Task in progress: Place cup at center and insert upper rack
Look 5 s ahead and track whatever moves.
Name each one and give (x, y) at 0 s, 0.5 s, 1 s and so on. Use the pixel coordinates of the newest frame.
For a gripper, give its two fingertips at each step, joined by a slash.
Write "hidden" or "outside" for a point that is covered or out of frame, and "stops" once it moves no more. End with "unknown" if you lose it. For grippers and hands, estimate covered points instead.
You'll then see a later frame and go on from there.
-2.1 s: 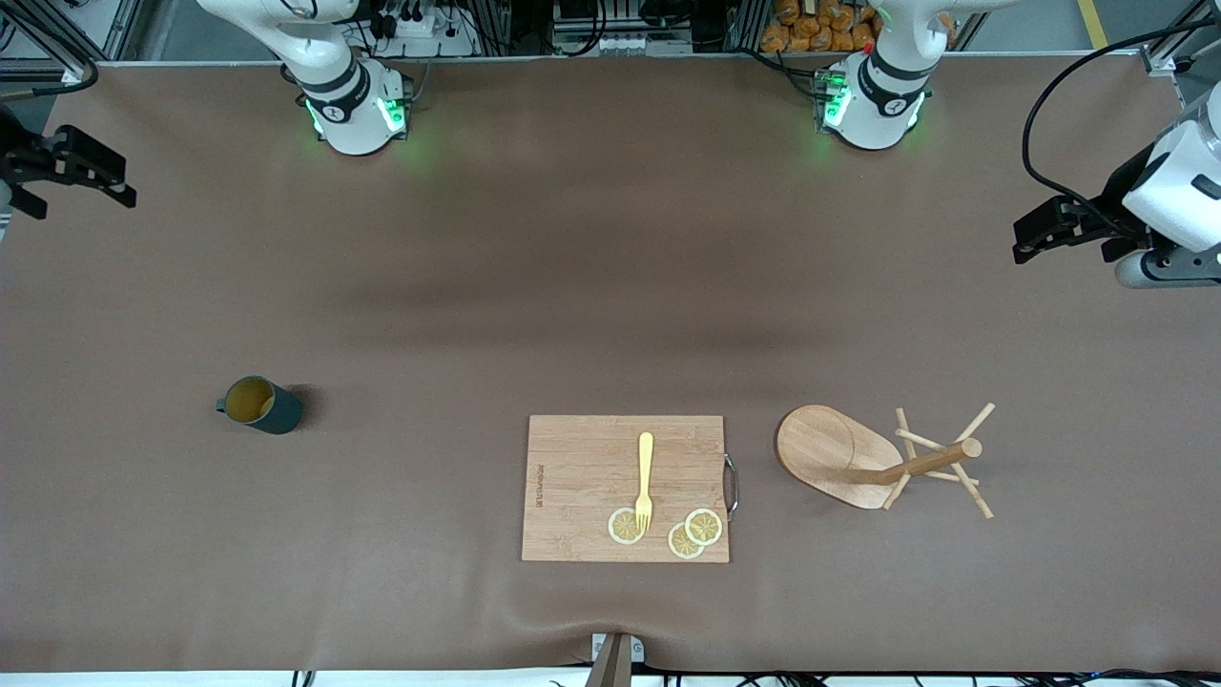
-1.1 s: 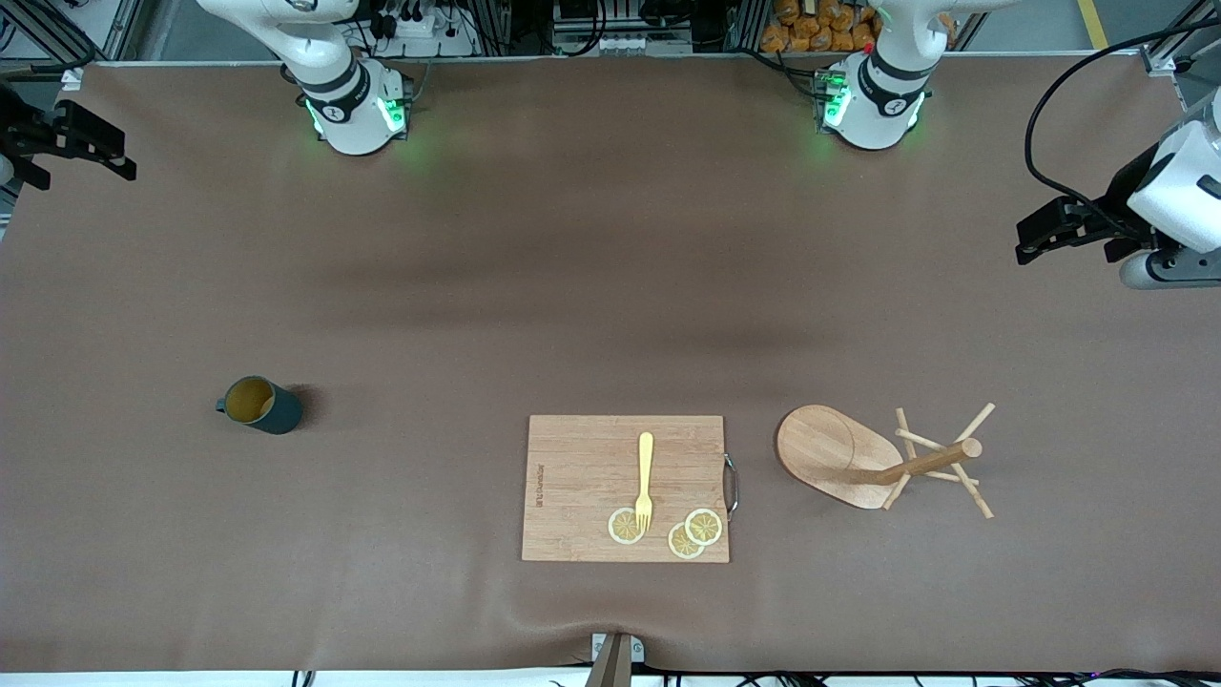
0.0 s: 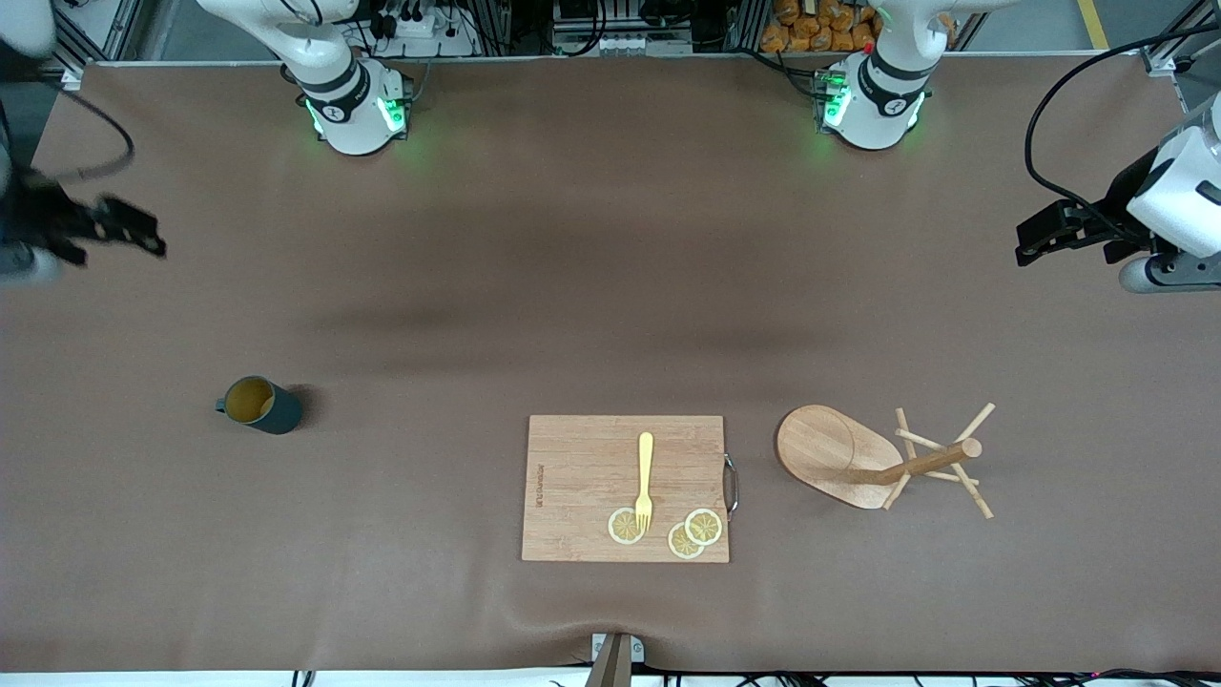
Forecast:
dark teal cup: (261, 405) (261, 405) (261, 405) (261, 405) (261, 405) (271, 402) (306, 394) (418, 352) (517, 311) hidden hidden
robot's left gripper: (1022, 260)/(1102, 256) (1019, 263)/(1099, 259) (1017, 265)/(1097, 262) (1015, 267)/(1095, 264) (1014, 269)/(1093, 266) (1012, 269)/(1091, 266) (1013, 270)/(1091, 267) (1014, 270)/(1092, 267) (1026, 272)/(1104, 267) (1028, 280)/(1105, 274) (1023, 286)/(1099, 281)
robot's right gripper: (85, 256)/(159, 247) (177, 362)/(236, 354) (223, 398)/(276, 393) (245, 406)/(296, 401) (268, 399)/(304, 395) (287, 398)/(289, 398) (324, 394)/(327, 394) (430, 352)/(433, 352) (532, 299)/(535, 299) (600, 296)/(602, 296) (618, 292)/(621, 293)

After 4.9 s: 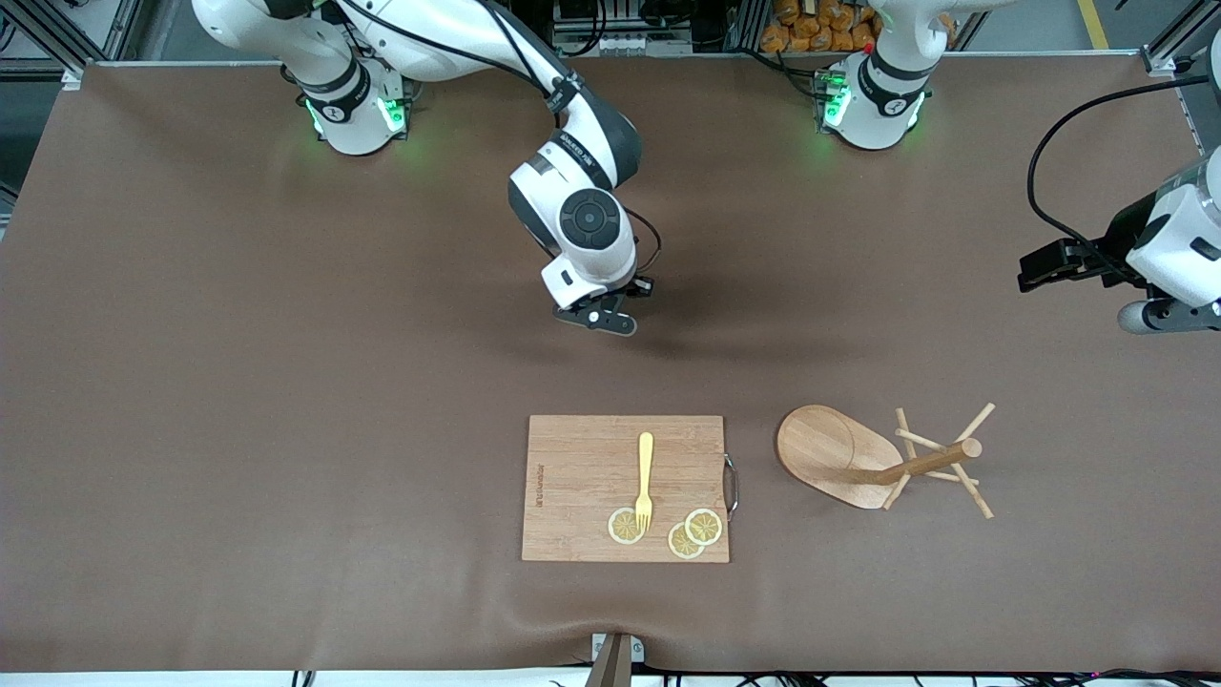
robot's left gripper: (1024, 285)/(1100, 280) (1013, 287)/(1089, 283) (992, 285)/(1069, 283) (927, 275)/(1002, 266) (862, 262)/(934, 244) (742, 278)/(806, 254) (609, 273)/(662, 240) (547, 274)/(589, 241) (540, 266)/(573, 232) (547, 278)/(576, 245) (554, 291)/(580, 258)
robot's right gripper: (616, 291)/(619, 292) (620, 298)/(623, 298) (624, 293)/(629, 294) (612, 298)/(652, 301) (521, 289)/(583, 291) (244, 294)/(318, 293) (69, 290)/(153, 286) (31, 279)/(115, 276) (40, 279)/(122, 275) (64, 262)/(140, 258) (45, 244)/(124, 240)

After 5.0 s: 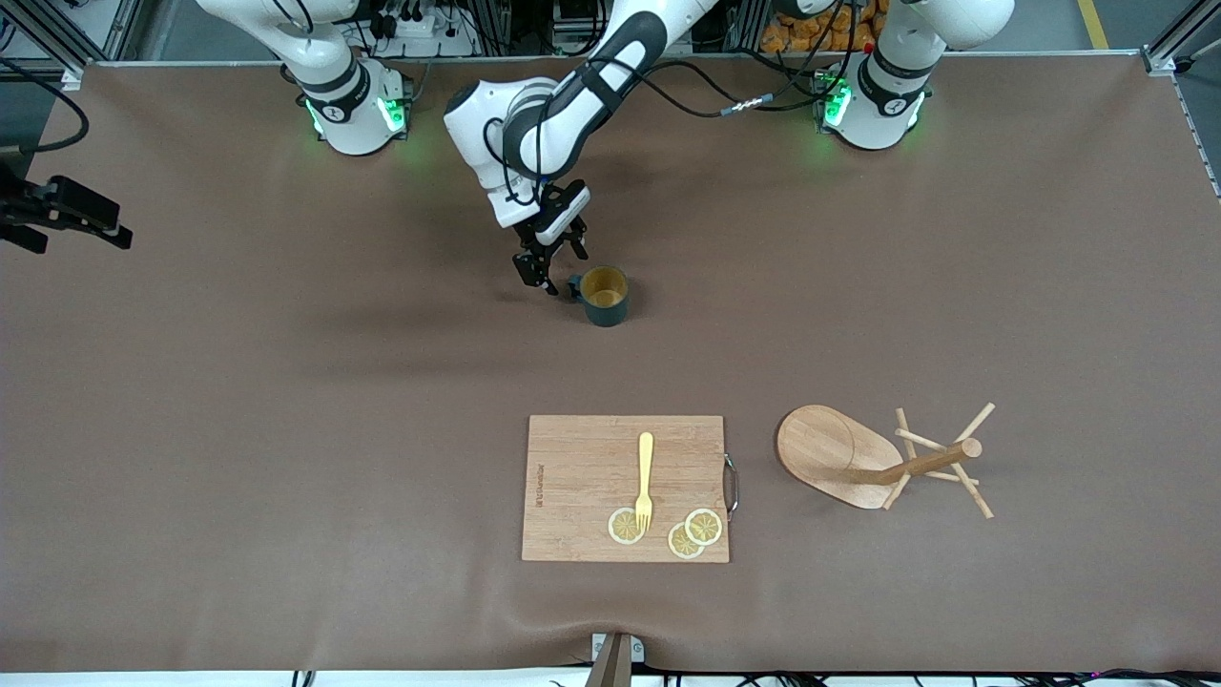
dark teal cup: (603, 294) (603, 294) (603, 294) (603, 294) (603, 294) (603, 294) (605, 292) (603, 300) (600, 304) (607, 308) (638, 318)
robot's left gripper: (554, 290)/(581, 257) (554, 298)/(580, 265) (556, 301)/(579, 272) (561, 307)/(582, 279) (565, 314)/(581, 287) (570, 312)/(582, 289) (575, 304)/(580, 294) (574, 308)/(578, 299) (558, 312)/(561, 302) (554, 317)/(557, 306) (571, 321)/(573, 308)
robot's right gripper: (47, 246)/(126, 241) (28, 235)/(111, 231) (30, 234)/(112, 230) (42, 222)/(121, 217) stops

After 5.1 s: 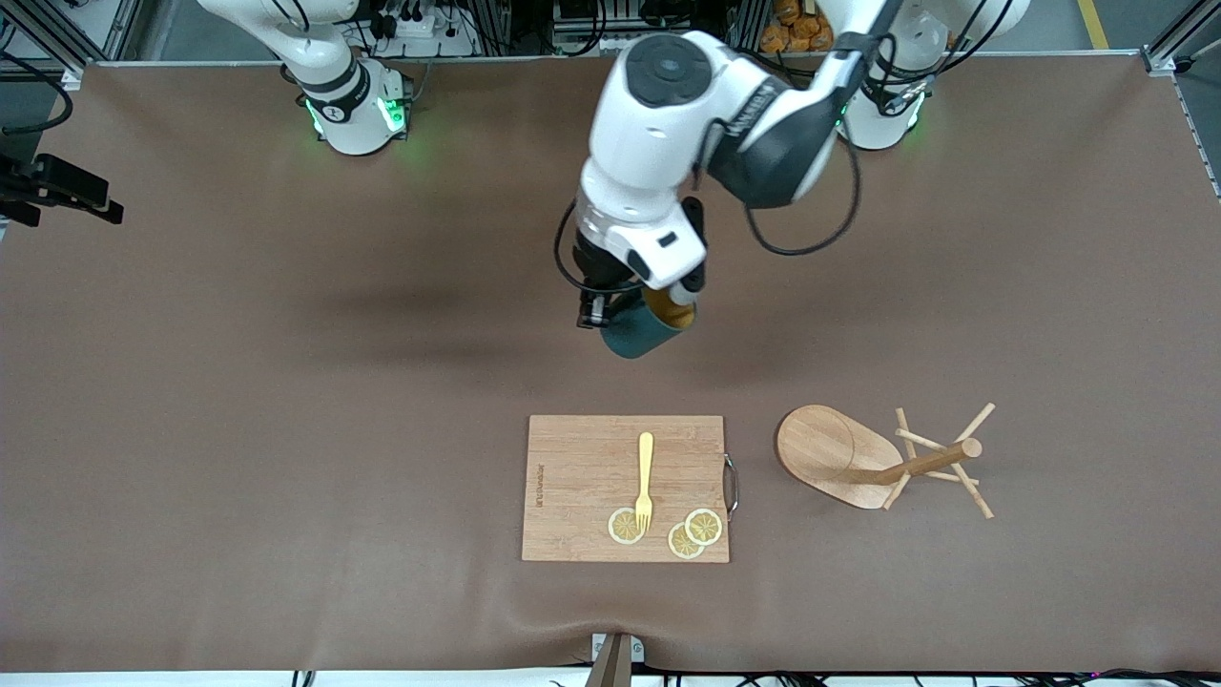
dark teal cup: (645, 321) (693, 338) (741, 355) (779, 375) (815, 395) (852, 416) (861, 420) (869, 420) stops
robot's left gripper: (582, 323)/(583, 309) (633, 340)/(632, 323) (688, 353)/(687, 335) (761, 368)/(760, 349) (824, 403)/(823, 383) (831, 415)/(831, 397) (846, 414)/(846, 396) (857, 417)/(857, 398) (858, 413)/(858, 395) (855, 411)/(855, 393) (865, 410)/(866, 392)

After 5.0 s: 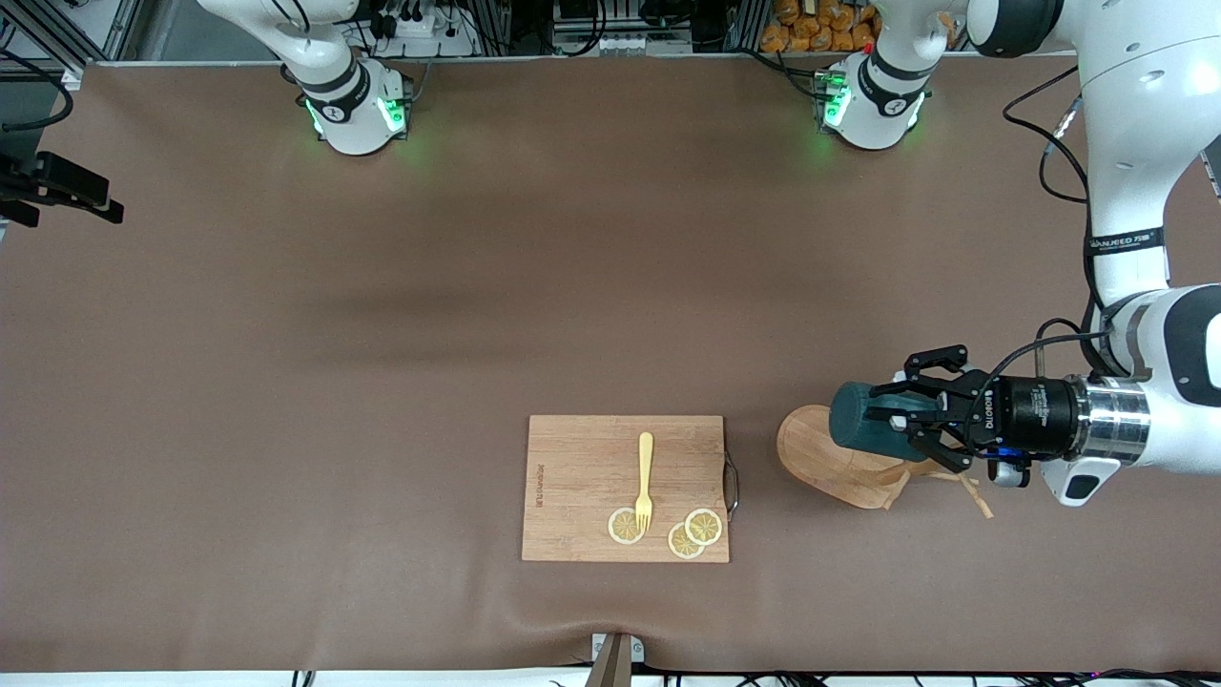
robot's right gripper: (39, 219)/(118, 215) (55, 223)/(134, 216) (62, 224)/(142, 218) stops

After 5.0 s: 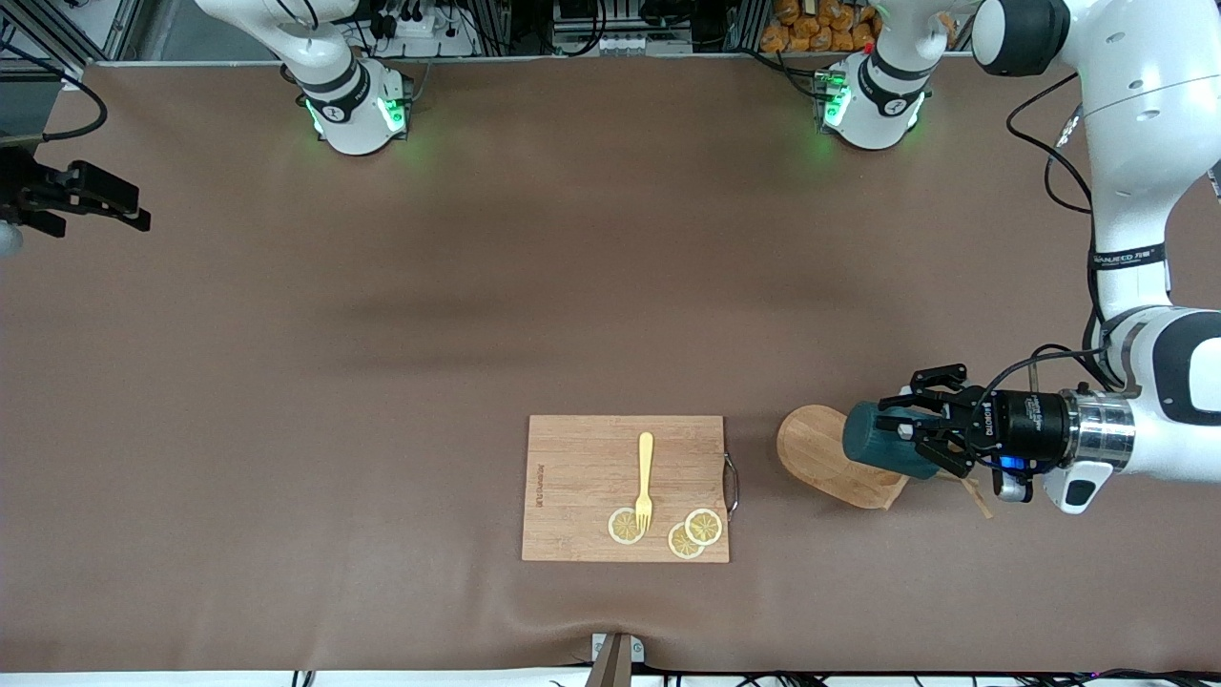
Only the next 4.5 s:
robot's left gripper: (877, 420)/(877, 404) (878, 424)/(878, 409) (881, 426)/(881, 411) (885, 427)/(885, 412) (885, 432)/(884, 413) (900, 457)/(895, 396) (930, 458)/(922, 390) (983, 438)/(967, 369) (996, 415)/(984, 349) (994, 378)/(998, 323)
robot's right gripper: (66, 229)/(145, 223) (66, 229)/(145, 223) (66, 229)/(145, 223) (66, 229)/(145, 223) (66, 229)/(145, 223) (66, 229)/(145, 223) (66, 229)/(145, 223) (49, 222)/(128, 219) (38, 214)/(115, 213) (37, 215)/(115, 214)

